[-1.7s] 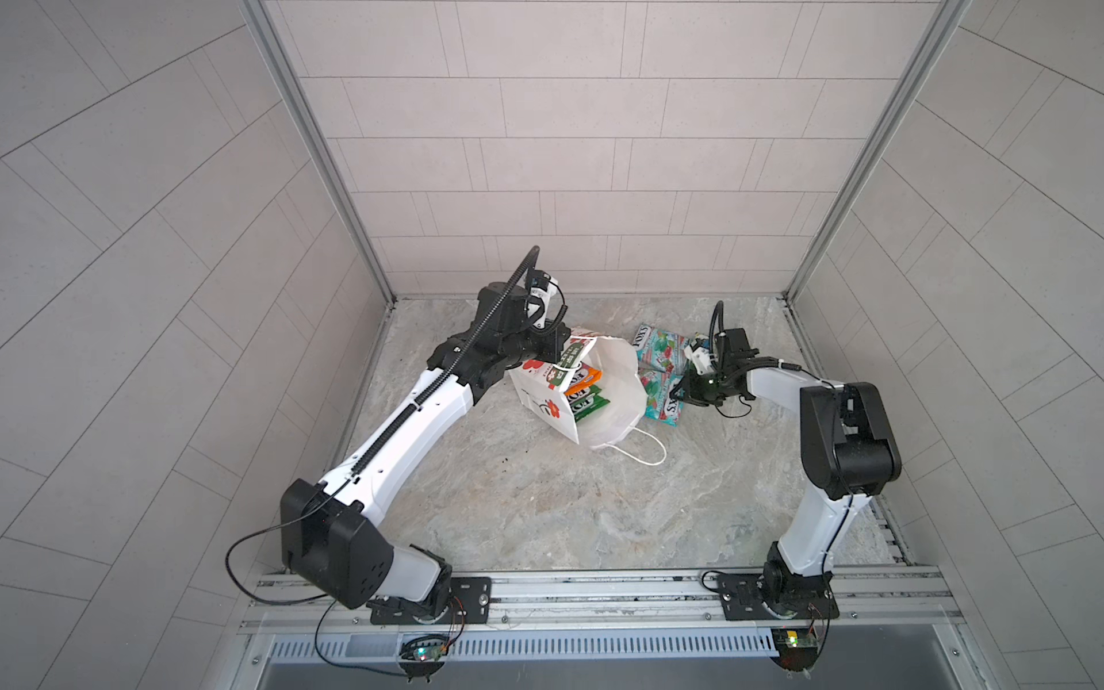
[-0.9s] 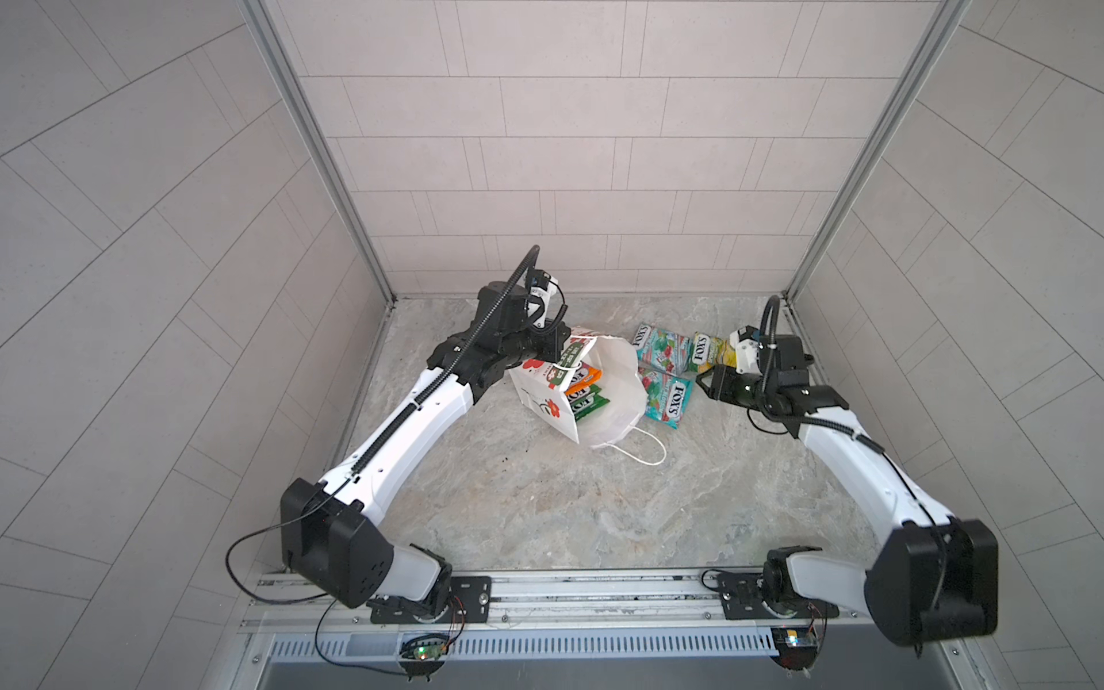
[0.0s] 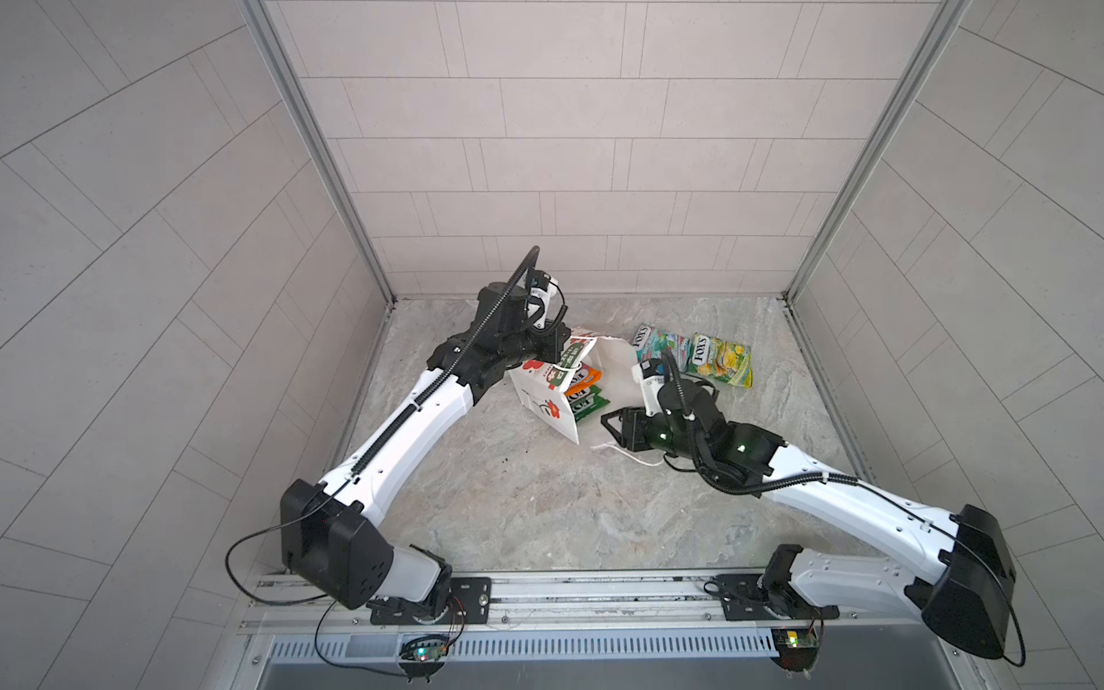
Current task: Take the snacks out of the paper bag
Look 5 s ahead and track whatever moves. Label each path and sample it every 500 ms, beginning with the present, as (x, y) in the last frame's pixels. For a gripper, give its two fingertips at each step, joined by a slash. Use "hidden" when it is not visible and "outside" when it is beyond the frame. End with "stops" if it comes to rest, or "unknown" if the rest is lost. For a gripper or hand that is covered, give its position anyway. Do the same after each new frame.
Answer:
orange candy packet: (576, 378) (576, 378) (576, 378) hidden hidden (576, 381) (587, 382) (613, 378) (683, 368) (730, 387) (727, 405)
right gripper: (607, 430)/(602, 416) (583, 415)/(580, 402) (572, 404)/(572, 390) (569, 393)/(570, 384) (570, 388)/(572, 382) (575, 386)/(576, 380) (588, 384)/(589, 378) (618, 380)/(618, 375) (685, 371)/(685, 365) (728, 392)/(728, 385) (728, 406)/(728, 399)

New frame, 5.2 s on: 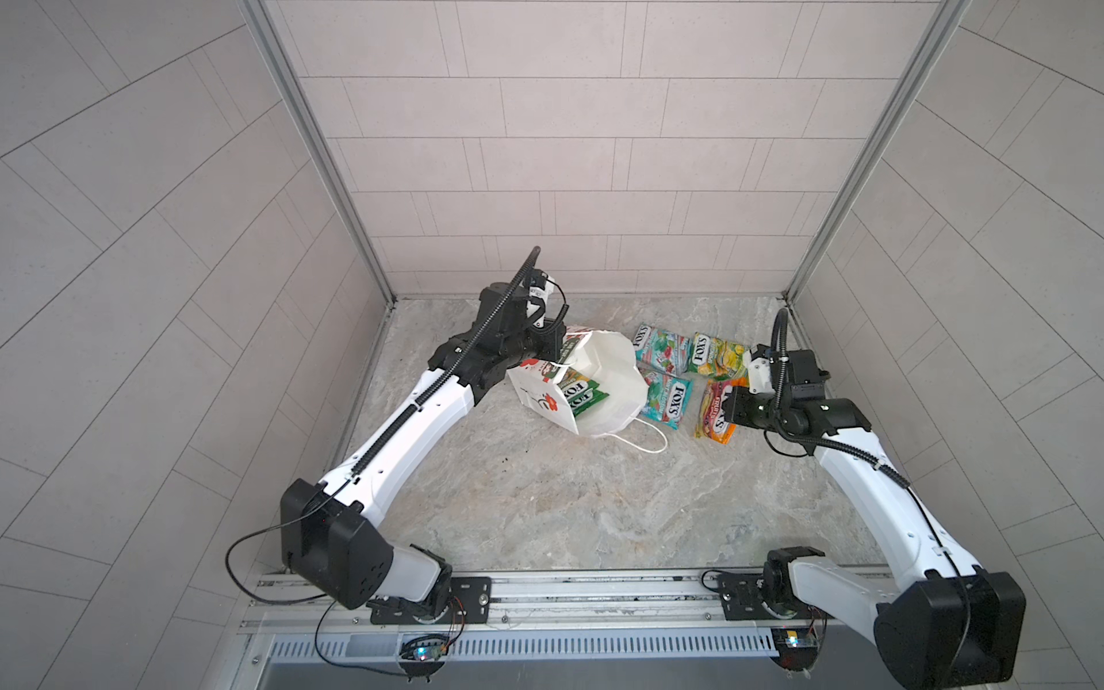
right gripper: (724, 407)/(724, 400) (718, 407)/(718, 402) (726, 401)/(726, 396) (738, 398)/(741, 385) (733, 398)/(737, 383) (669, 404)/(665, 392) (616, 406)/(611, 394) (597, 411)/(594, 397) (578, 414)/(576, 400) (574, 410)/(572, 396) (573, 406)/(571, 392)

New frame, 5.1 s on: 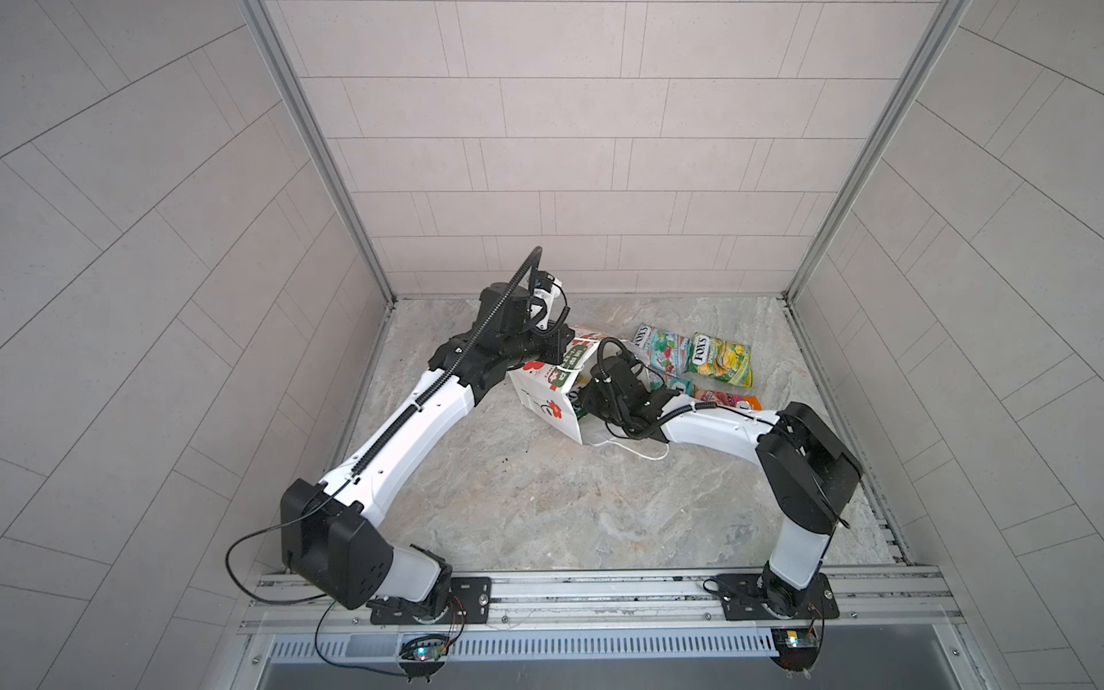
green and yellow candy packet: (574, 393) hidden hidden (580, 386) (600, 386) (619, 385) (660, 399) (706, 416) (671, 440) (640, 453) (638, 456)
right gripper: (573, 405)/(571, 392) (569, 398)/(568, 385) (568, 392)/(568, 386) (583, 390)/(583, 385) (610, 384)/(610, 379) (628, 381)/(628, 376) (671, 397)/(671, 391) (716, 416)/(716, 409) (683, 434)/(683, 428) (658, 443)/(658, 438) (667, 450)/(667, 444)

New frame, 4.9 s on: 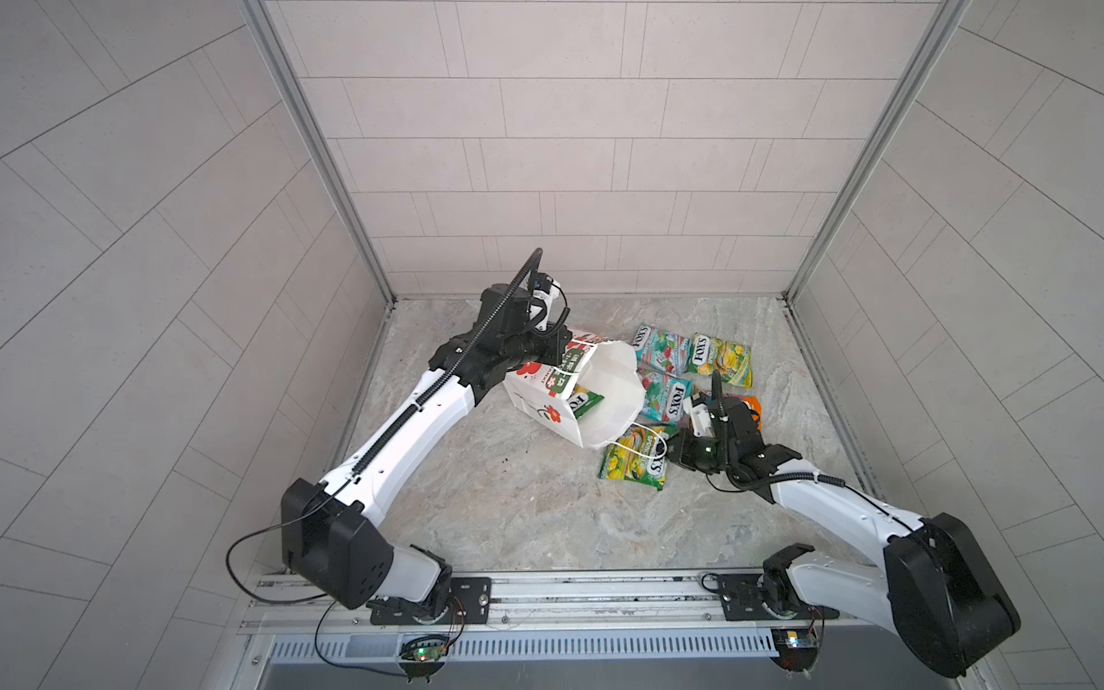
right gripper: (666, 448)/(666, 443) (671, 455)/(671, 445) (687, 443)/(683, 431) (631, 436)/(627, 424) (595, 428)/(592, 416) (574, 415)/(571, 402) (571, 413)/(569, 400) (565, 409)/(564, 395) (559, 402)/(558, 389) (554, 397)/(554, 391) (563, 394)/(563, 389)

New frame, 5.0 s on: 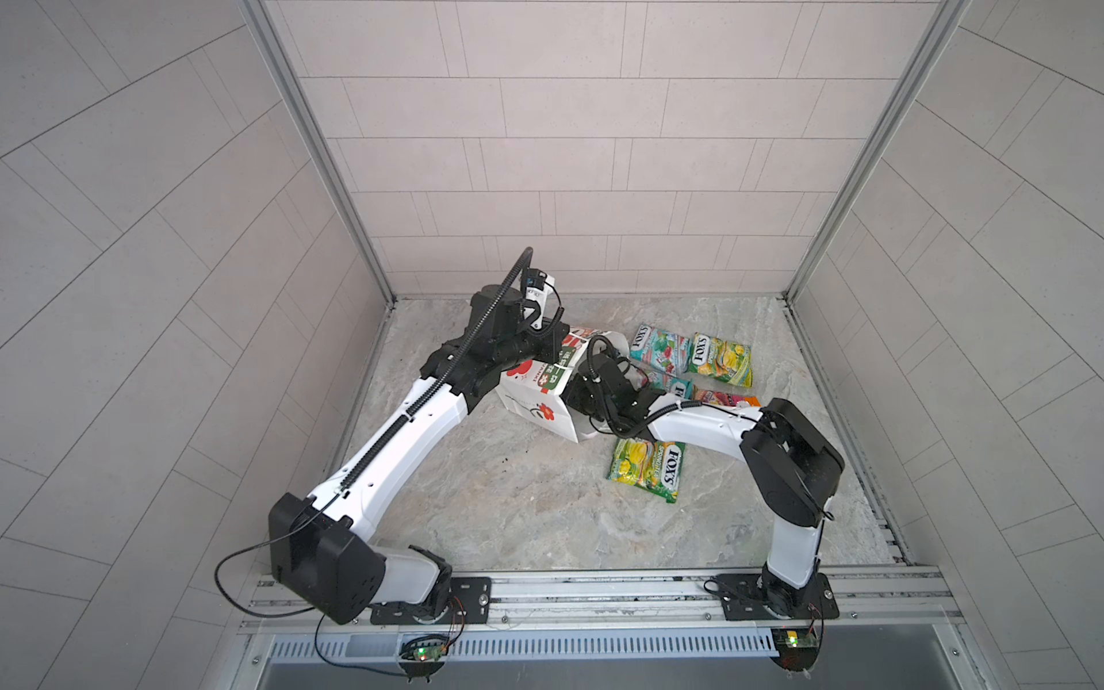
green and yellow candy packet: hidden (581, 386) (597, 381) (617, 367) (658, 343) (739, 368) (754, 421) (728, 444) (718, 458) (720, 471) (728, 480)
right gripper: (562, 395)/(562, 390) (578, 386)/(578, 381) (599, 376)/(599, 371) (621, 356)/(621, 351) (668, 331)/(668, 326) (747, 359)/(747, 353) (760, 401)/(760, 395) (737, 422)/(737, 415) (726, 437)/(726, 430) (736, 448)/(738, 440) (739, 448)/(741, 433)

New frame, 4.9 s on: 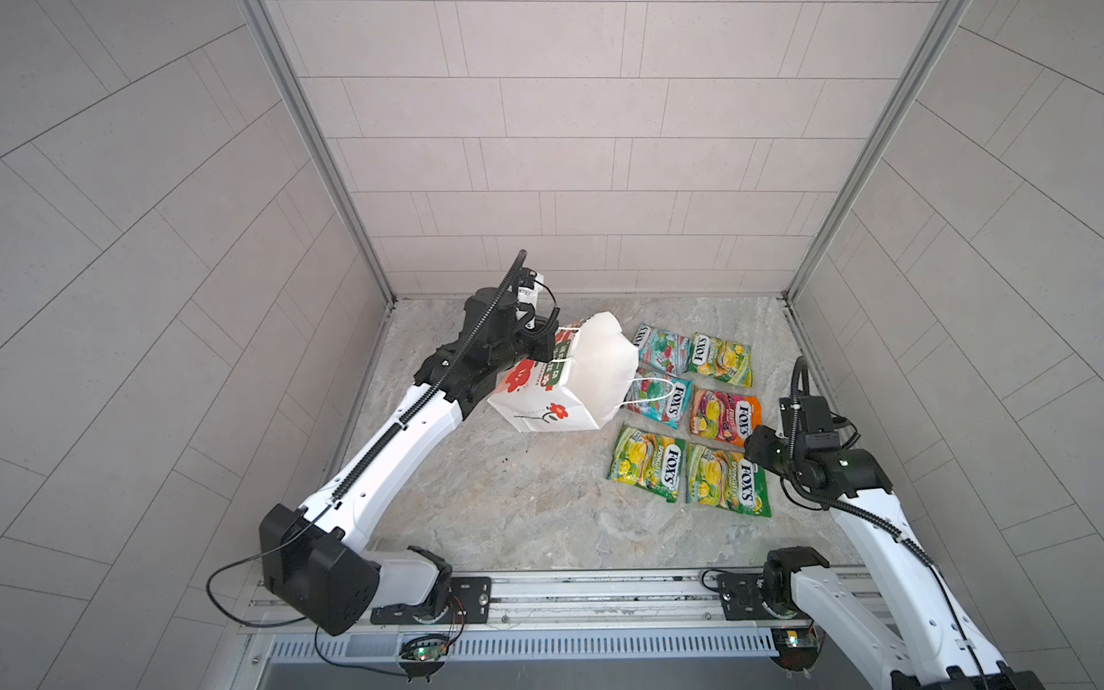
white paper bag with red flower: (564, 376) (564, 376) (564, 376) (567, 376) (596, 385) stops
left gripper: (552, 352)/(555, 345) (552, 352)/(555, 345) (552, 352)/(555, 345) (552, 352)/(555, 345) (548, 353)/(551, 345) (554, 357)/(563, 329) (536, 363)/(540, 318) (489, 355)/(484, 311) (402, 355)/(478, 319) (405, 396)/(478, 372) (412, 402)/(479, 389)
right gripper: (745, 454)/(749, 438) (712, 423)/(711, 411) (682, 397)/(679, 387) (671, 383)/(670, 378) (683, 353)/(683, 348) (693, 349)/(689, 336) (733, 379)/(737, 357) (760, 416)/(779, 382) (769, 404)/(809, 397) (765, 408)/(806, 407) (754, 407)/(796, 409)

